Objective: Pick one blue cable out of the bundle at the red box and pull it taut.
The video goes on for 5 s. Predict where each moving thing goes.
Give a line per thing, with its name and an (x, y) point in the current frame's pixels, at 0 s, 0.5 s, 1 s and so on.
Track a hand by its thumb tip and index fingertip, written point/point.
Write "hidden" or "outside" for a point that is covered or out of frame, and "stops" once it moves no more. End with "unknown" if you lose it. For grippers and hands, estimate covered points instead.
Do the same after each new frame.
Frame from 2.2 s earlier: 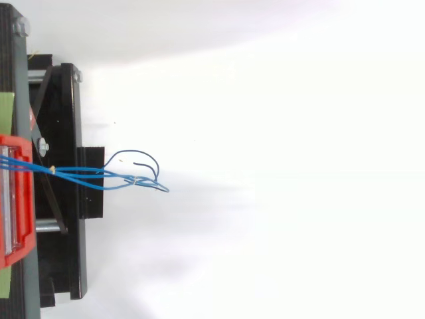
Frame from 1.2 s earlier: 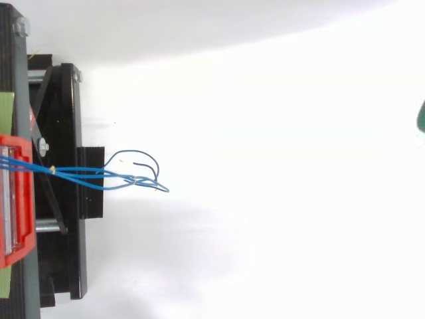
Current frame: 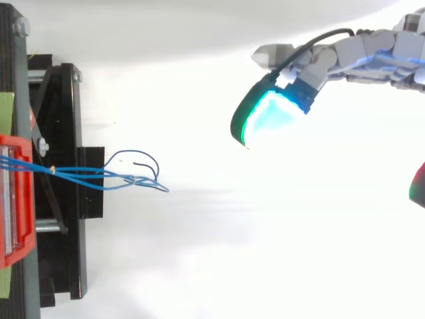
robot hand: (408, 190)/(254, 141) (352, 189)/(223, 141) (295, 188)/(190, 141) (250, 186)/(162, 147) (213, 185)/(146, 154) (172, 195)/(129, 170) (139, 213)/(112, 191) (126, 224)/(105, 207) (124, 215)/(105, 200) (127, 194)/(106, 172) (129, 191)/(109, 173)

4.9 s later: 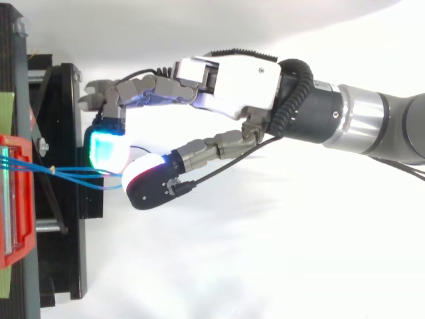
blue cable bundle: (96, 175) (96, 175) (91, 171) (94, 166) (105, 160) (116, 155) (129, 149) (136, 144) stops
robot hand: (127, 189)/(107, 170) (135, 202)/(116, 182) (128, 194)/(116, 188) (137, 190)/(122, 183) (156, 189)/(136, 177) (175, 187)/(150, 171) (176, 171)/(158, 164) (173, 159)/(165, 159) (172, 157)/(166, 157) (178, 162)/(165, 155) (189, 174)/(165, 155)

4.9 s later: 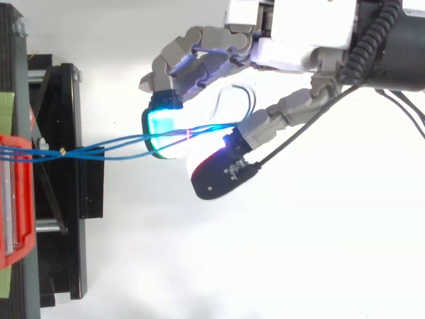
robot hand: (191, 177)/(165, 155) (181, 164)/(166, 156) (168, 145)/(166, 155) (171, 151)/(165, 155) (174, 157)/(165, 154) (177, 163)/(164, 154) (179, 166)/(163, 154) (180, 169)/(163, 154) (181, 167)/(163, 155) (170, 160)/(161, 154) (167, 162)/(160, 156)

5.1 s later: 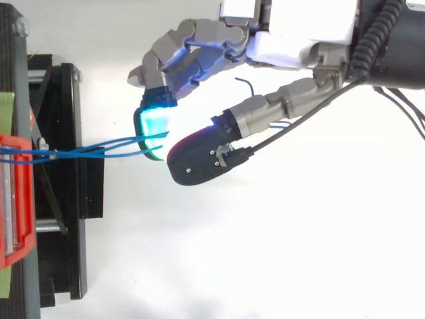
robot hand: (167, 163)/(159, 156) (167, 164)/(160, 157) (169, 167)/(158, 159) (169, 169)/(158, 160) (173, 175)/(156, 160) (183, 186)/(155, 160) (178, 182)/(155, 161) (175, 179)/(155, 161) (173, 178)/(155, 162) (173, 180)/(156, 162) (182, 186)/(157, 162)

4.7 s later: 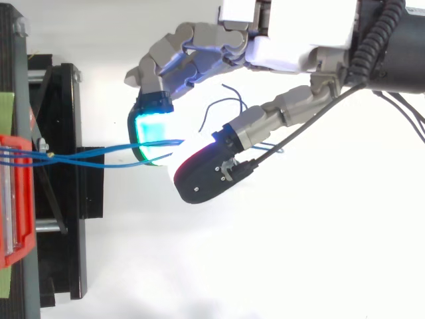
robot hand: (174, 180)/(157, 161) (188, 191)/(157, 163) (172, 177)/(155, 162) (166, 173)/(154, 161) (166, 175)/(154, 162) (165, 175)/(155, 162) (165, 175)/(156, 161) (165, 174)/(156, 160) (164, 173)/(155, 159) (169, 179)/(158, 161) (172, 183)/(162, 162)

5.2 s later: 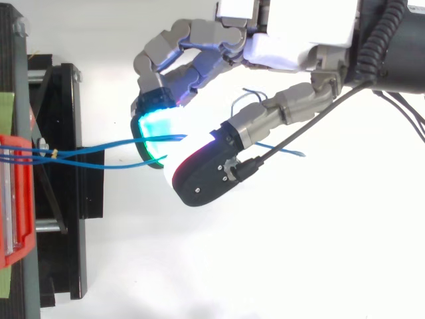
robot hand: (172, 184)/(163, 163) (173, 186)/(161, 162) (179, 192)/(159, 162) (184, 196)/(157, 162) (181, 193)/(157, 161) (178, 190)/(156, 159) (176, 185)/(156, 158) (165, 168)/(156, 157) (163, 168)/(156, 155) (163, 167)/(158, 153) (166, 171)/(158, 154)

